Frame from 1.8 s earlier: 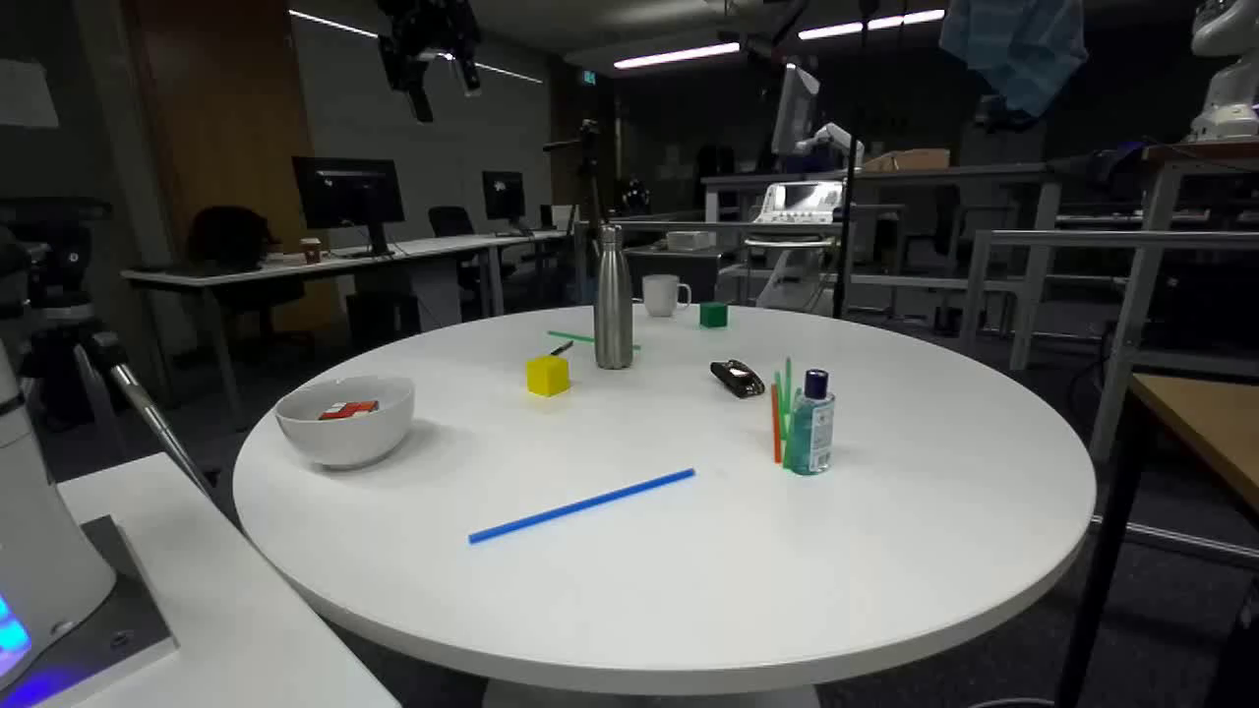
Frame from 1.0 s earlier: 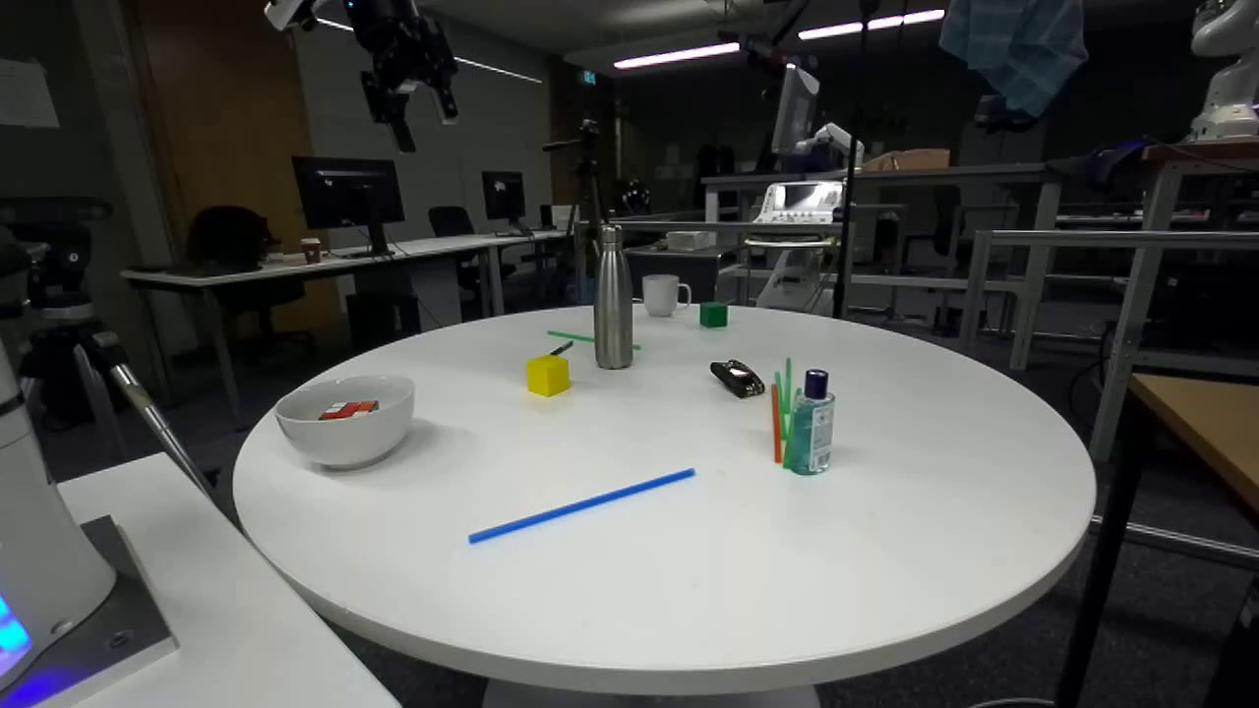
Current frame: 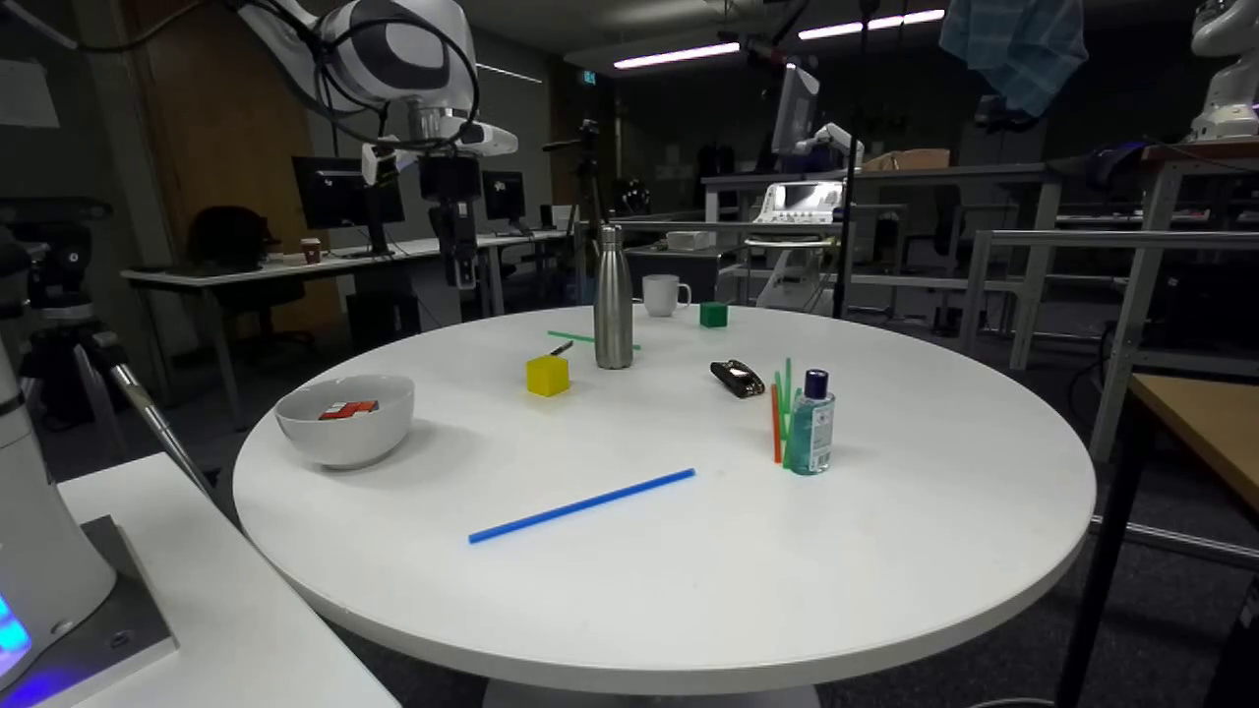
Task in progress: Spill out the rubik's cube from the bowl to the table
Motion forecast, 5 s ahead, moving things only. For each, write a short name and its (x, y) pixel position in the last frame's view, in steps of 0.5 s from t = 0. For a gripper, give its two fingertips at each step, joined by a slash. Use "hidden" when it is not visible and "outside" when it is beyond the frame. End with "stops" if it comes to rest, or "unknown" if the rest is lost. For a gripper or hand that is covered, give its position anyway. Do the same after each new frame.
gripper: (469, 289)/(458, 286) (469, 290)/(457, 287) (461, 297)/(456, 288) (436, 311)/(445, 296) (396, 335)/(416, 320) (375, 358)/(405, 339) (368, 363)/(401, 342) (361, 387)/(392, 365) (359, 399)/(381, 381) (367, 398)/(372, 394) (367, 397)/(371, 394)

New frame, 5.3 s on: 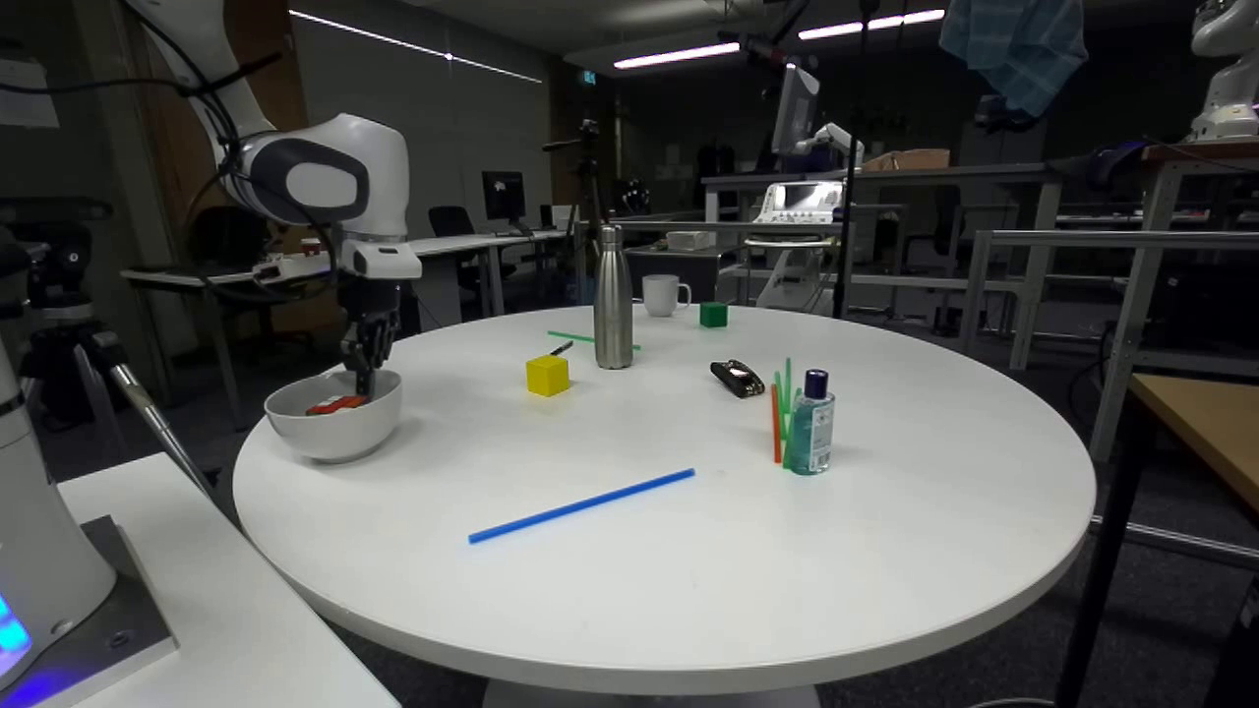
white bowl: (334, 415) (349, 402) (378, 380) (400, 368) (429, 359) (447, 354) (453, 341) (454, 330) stops
rubik's cube: (338, 419) (353, 406) (384, 385) (404, 371) (433, 365) (451, 358) (457, 345) (458, 335) stops
gripper: (368, 395)/(372, 393) (376, 382)/(379, 380) (398, 355)/(400, 352) (412, 344)/(414, 342) (436, 339)/(437, 337) (451, 335)/(451, 333) (456, 322)/(456, 320) (455, 308)/(454, 305) stops

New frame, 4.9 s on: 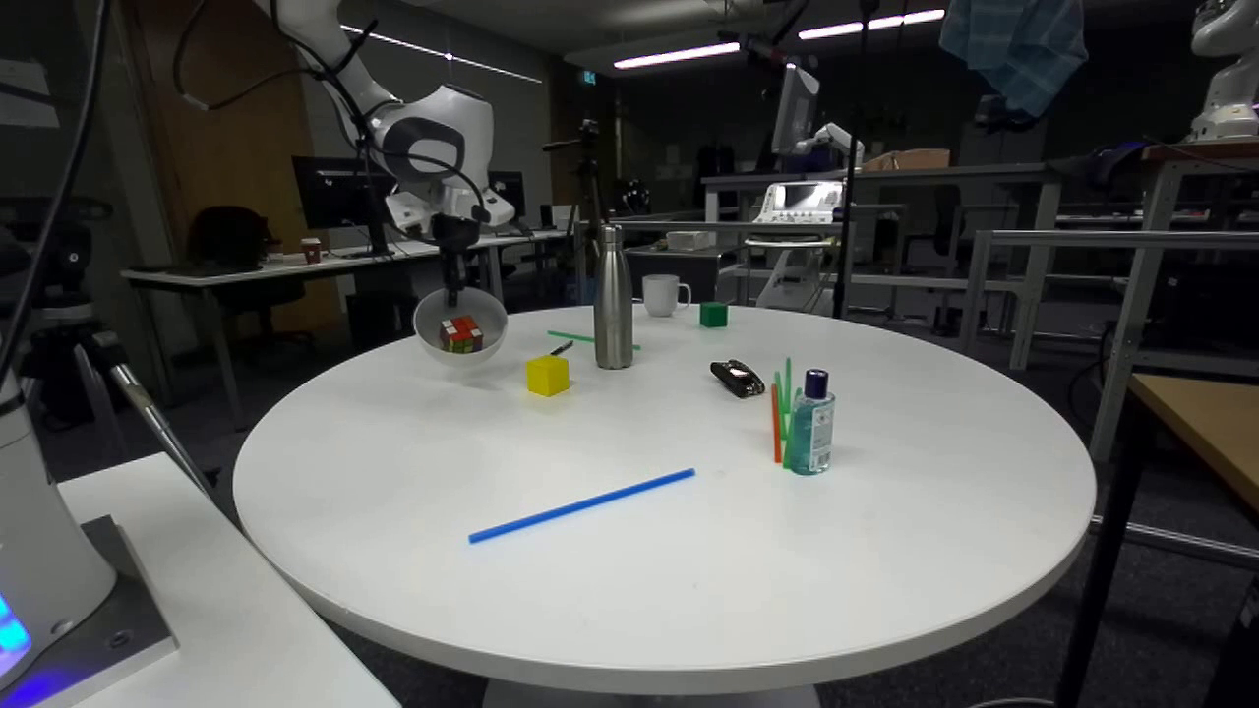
white bowl: (460, 324) (469, 326) (474, 320) (477, 318) (479, 313) (475, 305) (470, 295) (463, 289) stops
rubik's cube: (460, 336) (469, 334) (474, 330) (476, 326) (477, 322) (473, 314) (472, 309) stops
gripper: (453, 305)/(451, 303) (460, 306)/(459, 303) (464, 301)/(462, 298) (466, 299)/(464, 296) (465, 295)/(463, 292) (460, 286)/(458, 283) (456, 273)/(453, 269) (450, 264)/(448, 260) stops

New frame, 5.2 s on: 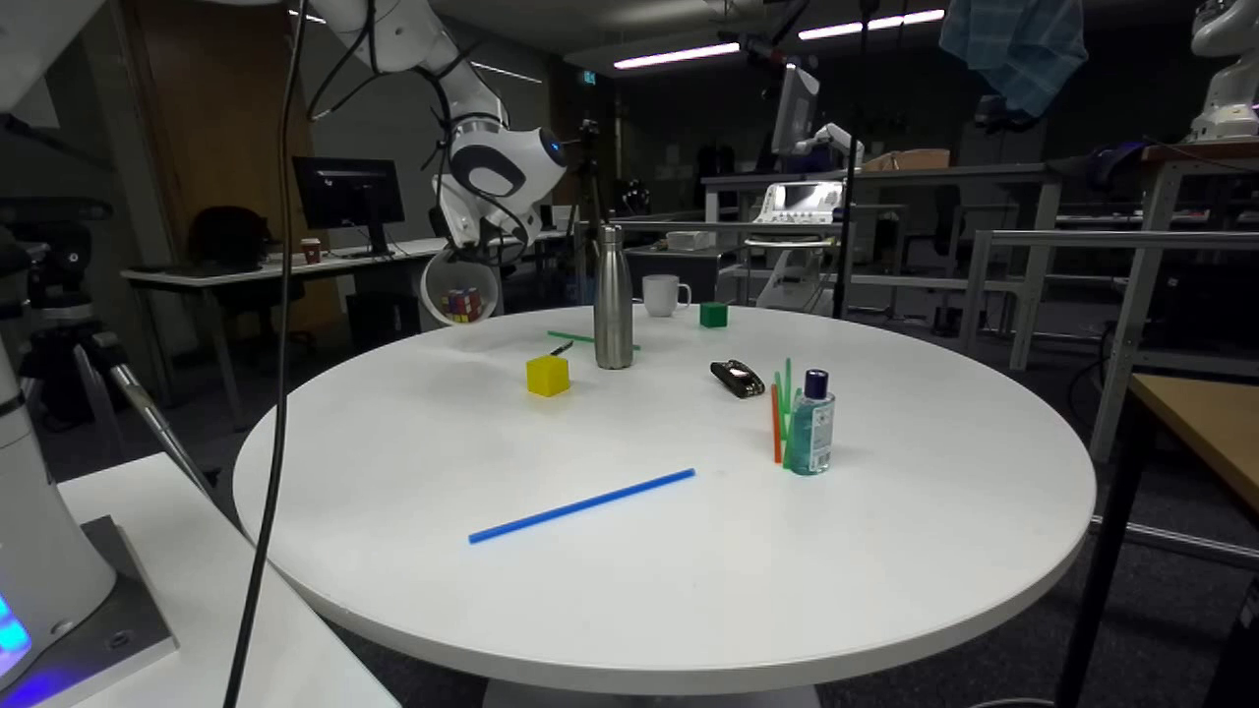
rubik's cube: (462, 303) (464, 299) (464, 305) (462, 309) (459, 307) (456, 299) (456, 295) (458, 292) (460, 289) (467, 307) (474, 328)
gripper: (448, 261)/(447, 256) (452, 255)/(451, 250) (452, 260)/(451, 255) (452, 270)/(451, 265) (447, 261)/(447, 257) (451, 253)/(451, 247) (456, 247)/(456, 242) stops

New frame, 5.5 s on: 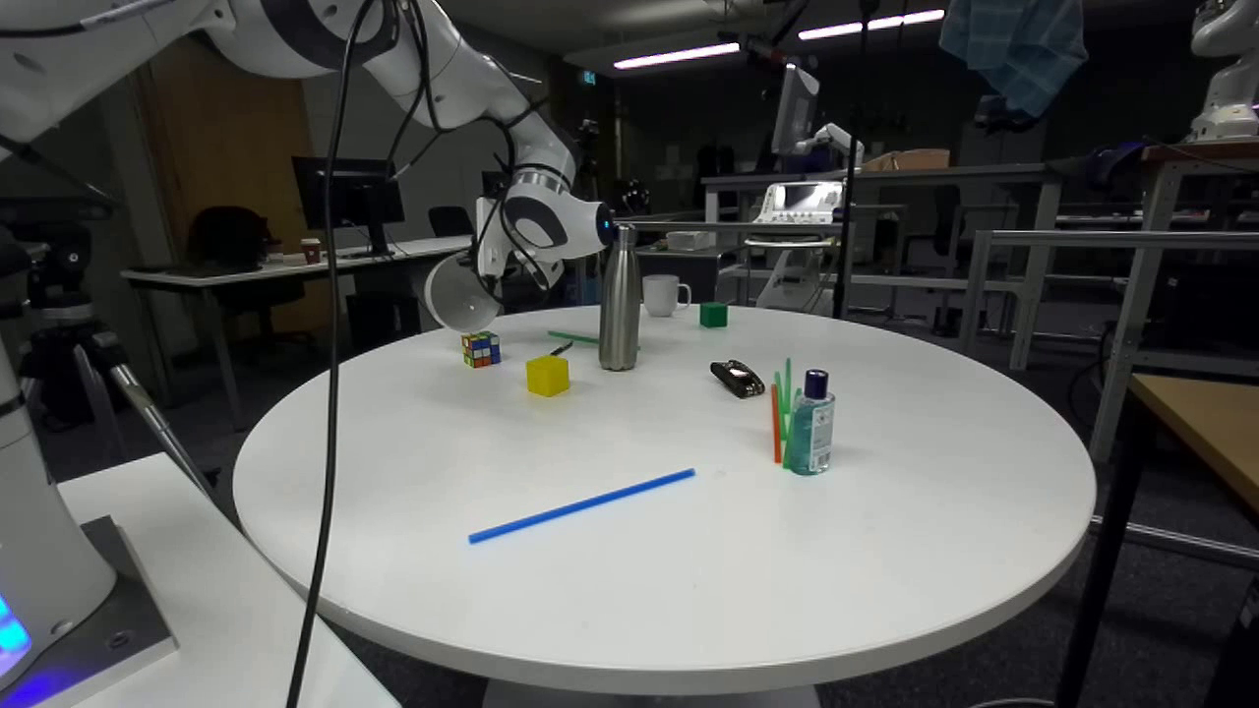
white bowl: (464, 291) (463, 306) (466, 303) (470, 299) (473, 300) (475, 301) (476, 294) (476, 286) (476, 277) (453, 300) (430, 323)
gripper: (459, 262)/(459, 257) (454, 282)/(453, 277) (455, 281)/(454, 277) (456, 272)/(454, 268) (457, 277)/(455, 273) (459, 281)/(456, 278) (463, 264)/(460, 261) (472, 262)/(469, 260) (458, 259)/(455, 257) (430, 263)/(428, 262) (418, 305)/(416, 303)

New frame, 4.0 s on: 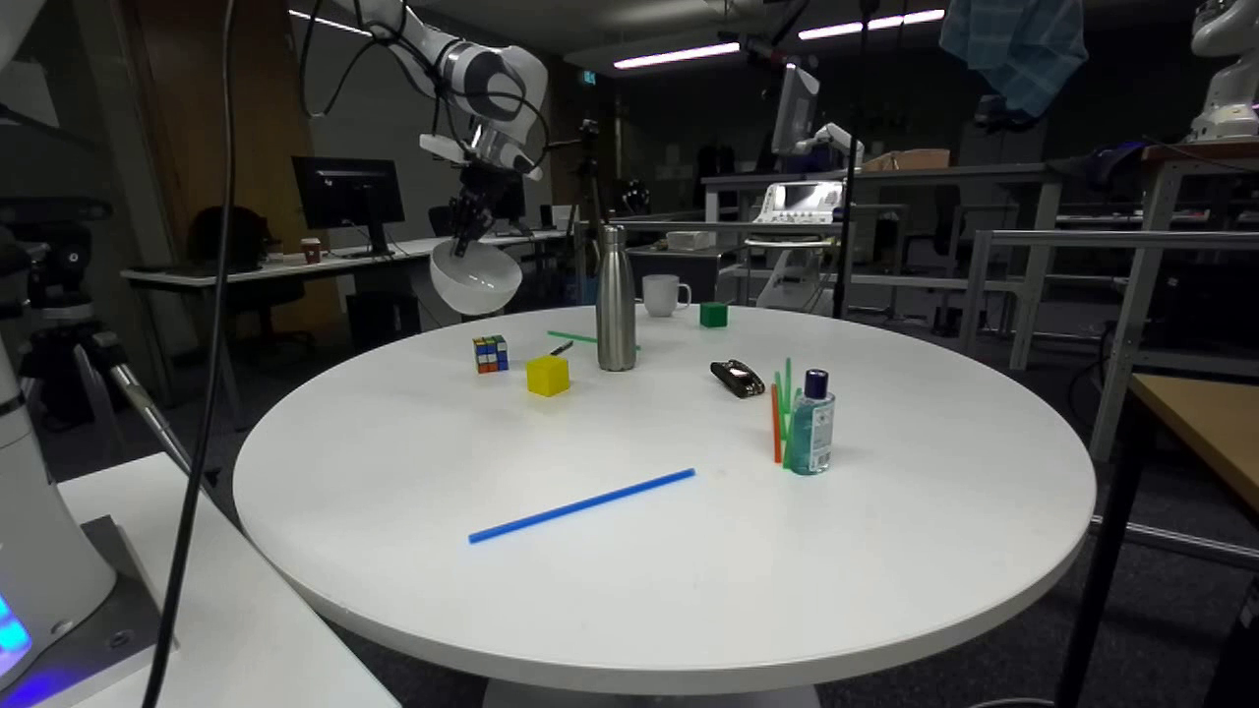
white bowl: (476, 277) (453, 300) (430, 323) (407, 343) (405, 356) (413, 363) (412, 381) (415, 403) (419, 416) stops
gripper: (458, 259)/(455, 257) (430, 263)/(428, 262) (418, 305)/(416, 303) (391, 325)/(389, 324) (398, 342)/(397, 342) (408, 350)/(407, 349) (407, 365)/(406, 365) (411, 386)/(410, 385) (412, 389)/(410, 386) (405, 356)/(406, 348) (387, 299)/(385, 295)

